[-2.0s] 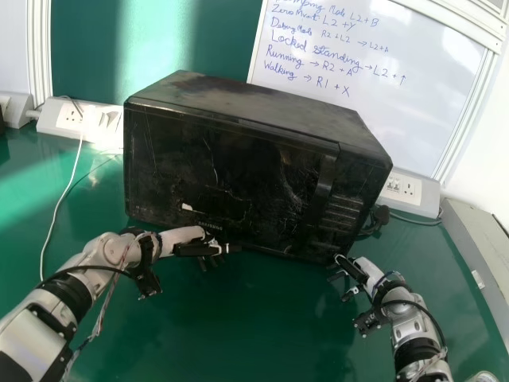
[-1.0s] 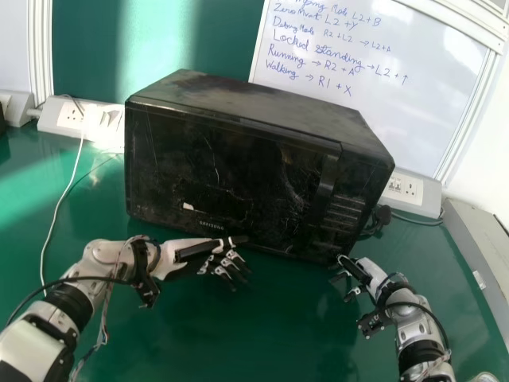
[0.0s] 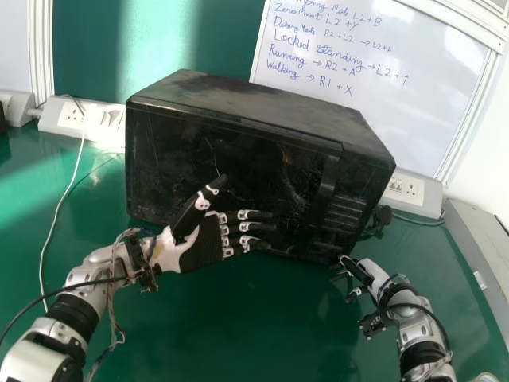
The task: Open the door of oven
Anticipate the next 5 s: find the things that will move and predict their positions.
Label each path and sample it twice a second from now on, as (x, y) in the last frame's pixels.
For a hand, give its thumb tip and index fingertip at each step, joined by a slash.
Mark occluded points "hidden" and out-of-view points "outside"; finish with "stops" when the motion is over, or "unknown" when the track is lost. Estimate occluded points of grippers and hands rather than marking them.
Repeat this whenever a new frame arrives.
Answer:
left robot hand: (226, 177)/(275, 216) (218, 170)/(270, 204) (213, 166)/(267, 195) (221, 167)/(272, 196) (230, 169)/(276, 196) (240, 171)/(281, 196) (257, 173)/(286, 197) (271, 176)/(295, 201) (283, 177)/(300, 202) (290, 176)/(299, 200) (300, 184)/(305, 206)

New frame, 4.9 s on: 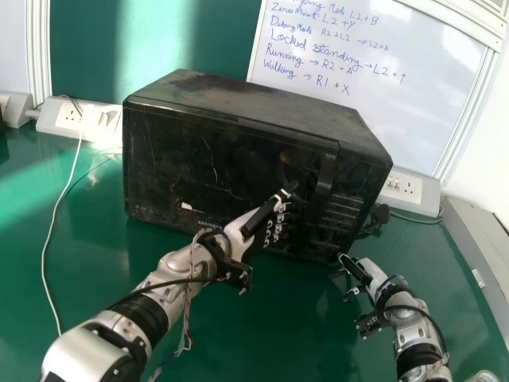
black microwave oven door: (224, 181) (224, 181) (224, 182) (225, 184) (226, 186) (225, 188) (224, 189) (224, 190) (222, 191) (212, 189) (212, 189)
left robot hand: (297, 182)/(305, 205) (310, 190)/(308, 211) (321, 193)/(311, 214) (326, 188)/(316, 212) (324, 185)/(322, 212) (324, 185)/(328, 219) (324, 185)/(328, 230) (327, 189)/(325, 236) (339, 195)/(323, 240) (329, 190)/(310, 234) (328, 190)/(309, 234)
right robot hand: (339, 255)/(329, 277) (337, 254)/(328, 276) (336, 252)/(328, 276) (337, 251)/(329, 276) (336, 250)/(329, 276) (336, 250)/(328, 276) (335, 250)/(328, 276) (335, 251)/(327, 276) (334, 250)/(326, 275) (328, 249)/(321, 275) (328, 249)/(321, 274)

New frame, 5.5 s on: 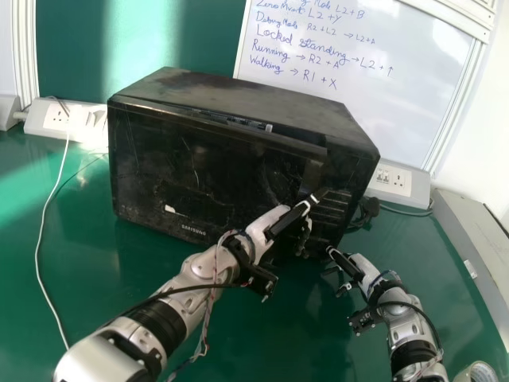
black microwave oven door: (211, 189) (205, 188) (206, 190) (196, 192) (193, 197) (188, 201) (177, 205) (167, 208) (159, 211) (153, 213) (143, 213)
left robot hand: (327, 189)/(308, 233) (320, 189)/(302, 232) (319, 197)/(300, 238) (305, 205)/(287, 246) (293, 211)/(279, 257) (274, 218)/(264, 269) (251, 226)/(240, 278) (229, 231)/(217, 285) (210, 235)/(199, 290) (185, 237)/(176, 297) (147, 224)/(140, 292)

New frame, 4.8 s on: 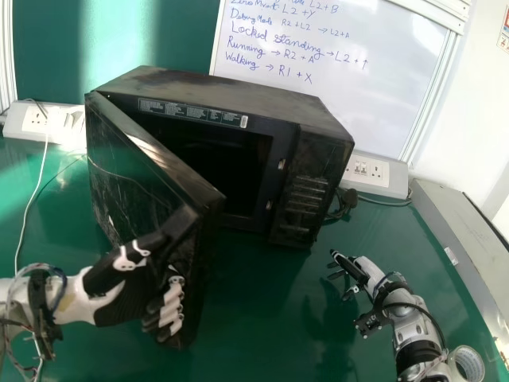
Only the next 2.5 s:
black microwave oven door: (148, 214) (135, 211) (123, 208) (109, 210) (93, 216) (81, 220)
left robot hand: (165, 236)/(155, 300) (121, 207)/(118, 281) (77, 179)/(80, 262) outside outside outside
right robot hand: (331, 251)/(327, 278) (333, 253)/(329, 279) (335, 256)/(331, 281) (337, 258)/(333, 283) (339, 260)/(335, 284) (340, 262)/(336, 286)

